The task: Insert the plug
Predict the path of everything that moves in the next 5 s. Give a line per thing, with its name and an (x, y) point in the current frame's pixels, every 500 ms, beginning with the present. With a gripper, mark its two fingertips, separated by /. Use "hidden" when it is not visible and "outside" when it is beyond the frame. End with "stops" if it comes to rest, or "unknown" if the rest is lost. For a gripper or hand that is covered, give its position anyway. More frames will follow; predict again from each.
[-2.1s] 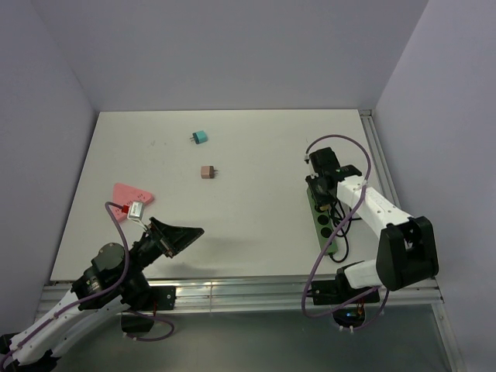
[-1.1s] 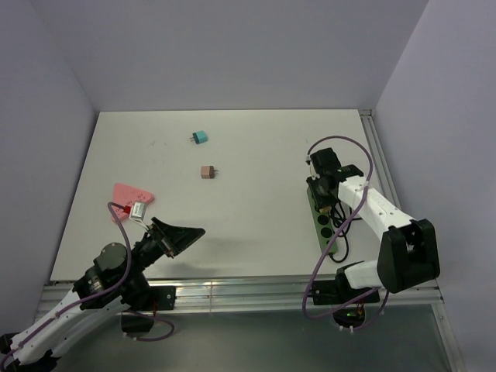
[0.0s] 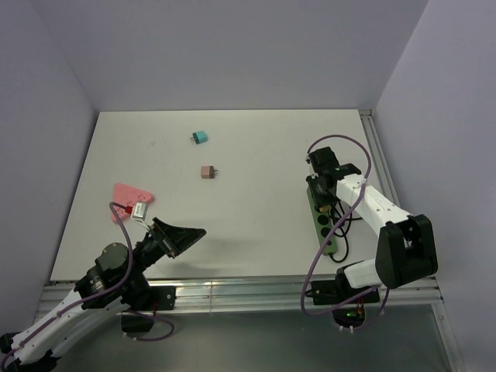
robot's left gripper: (202, 232)/(205, 229) (202, 232)/(205, 229) (202, 232)/(205, 229) (203, 232)/(205, 230) (227, 227)/(244, 225) (282, 216)/(307, 218) (297, 226)/(318, 226) (308, 231)/(332, 230) (311, 227)/(333, 227) (315, 224)/(329, 224) (315, 221)/(329, 222)
robot's right gripper: (321, 205)/(328, 203) (320, 204)/(327, 201) (319, 202)/(326, 200) (320, 201)/(327, 199) (327, 187)/(335, 187) (354, 162)/(362, 166) (367, 168)/(375, 172) (366, 168)/(374, 172) stops

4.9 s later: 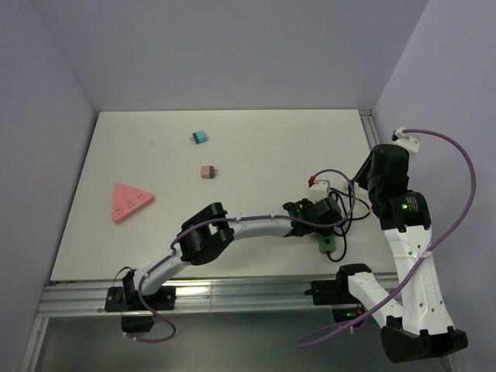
green power strip: (322, 218) (319, 209) (312, 200) (306, 196) (303, 194) stops
yellow plug with thin cable: hidden hidden hidden hidden (342, 169) (329, 174) (317, 180) (308, 182) stops
yellow USB plug: hidden (319, 181) (312, 172) (308, 169) (305, 167) (305, 167) (305, 167) (305, 167) (305, 167) hidden hidden
robot's left gripper: (315, 222)/(329, 223) (310, 211)/(321, 211) (304, 203)/(315, 202) (282, 192)/(301, 192) (268, 199)/(289, 199) (253, 196)/(272, 198) (238, 198)/(251, 202) (244, 206)/(255, 209) stops
robot's right gripper: (363, 170)/(372, 174) (362, 170)/(371, 174) (360, 169)/(368, 173) (348, 169)/(356, 172) (339, 169)/(347, 171) (320, 176)/(327, 177) (307, 183)/(314, 183) (306, 180)/(313, 180) stops

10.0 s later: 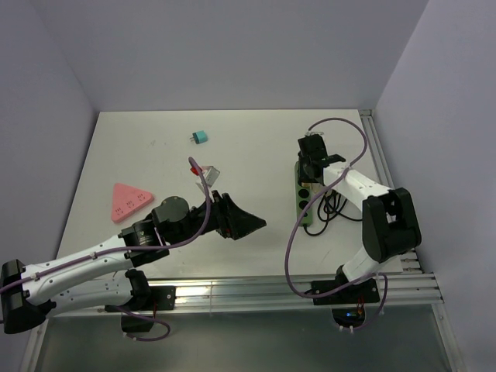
pinkish-brown plug: (208, 172) (208, 172) (208, 172) (208, 172) (208, 172) (208, 172) (208, 172) (208, 171) (221, 172) (232, 181) (241, 195)
robot's left gripper: (254, 216)/(265, 221) (250, 215)/(263, 220) (223, 206)/(244, 209) (199, 181)/(224, 177) (180, 168)/(200, 161) (196, 169)/(215, 166) (198, 171)/(215, 169) (202, 170)/(213, 169) (207, 170)/(218, 169) (240, 178)/(249, 177) (245, 187)/(250, 193)
robot's right gripper: (303, 179)/(310, 179) (295, 185)/(313, 186) (291, 186)/(315, 187) (290, 183)/(313, 184) (287, 190)/(308, 192) (288, 193)/(309, 194) (287, 194)/(306, 195) (285, 195)/(304, 196) (280, 201)/(300, 207) (282, 210)/(299, 209) (279, 210)/(287, 213)

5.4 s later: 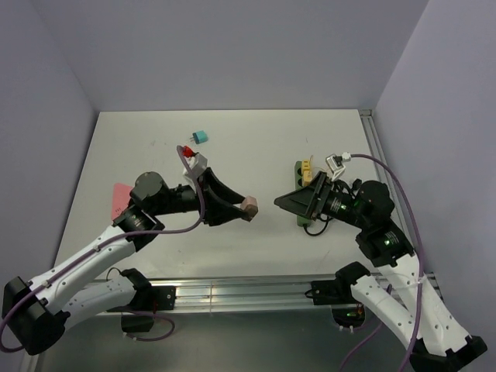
pinkish-brown plug: (249, 208) (255, 211) (260, 215) (263, 215) (266, 215) (268, 215) (267, 214) (265, 213) (264, 212) (264, 215) (258, 210)
robot's left gripper: (245, 200)/(246, 212) (253, 204)/(253, 218) (256, 202)/(256, 217) (258, 200)/(259, 216) (244, 184)/(254, 208) (257, 196)/(264, 210) (264, 204)/(269, 216) (266, 209)/(270, 217) (269, 212)/(271, 216) (266, 218)/(269, 224) (260, 213)/(263, 224)
robot's right gripper: (275, 200)/(279, 203) (258, 199)/(259, 206) (255, 203)/(250, 211) (256, 201)/(251, 206) (262, 202)/(260, 205) (263, 201)/(264, 202) (262, 200)/(264, 201) (262, 197)/(265, 197) (259, 197)/(262, 197) (266, 200)/(277, 198) (271, 214)/(283, 211)

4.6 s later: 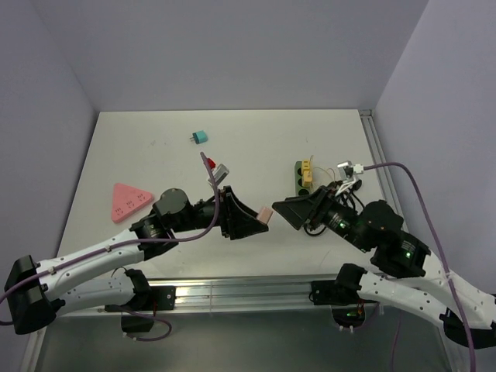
pinkish-brown plug: (264, 215) (256, 209) (252, 208) (254, 212) (256, 215) (273, 211) (301, 202) (308, 197) (307, 191) stops
robot's left gripper: (265, 220)/(267, 227) (257, 209)/(262, 221) (252, 205)/(259, 219) (251, 208)/(258, 222) (251, 210)/(259, 224) (220, 191)/(246, 209) (196, 187)/(220, 199) (196, 190)/(218, 203) (198, 191)/(220, 205) stops
robot's right gripper: (272, 203)/(283, 199) (266, 211)/(279, 210) (248, 201)/(263, 202) (251, 200)/(266, 202) (249, 208)/(255, 208) (271, 199)/(278, 199) (307, 196)/(314, 196) (308, 188)/(315, 189) (305, 183)/(311, 183) stops

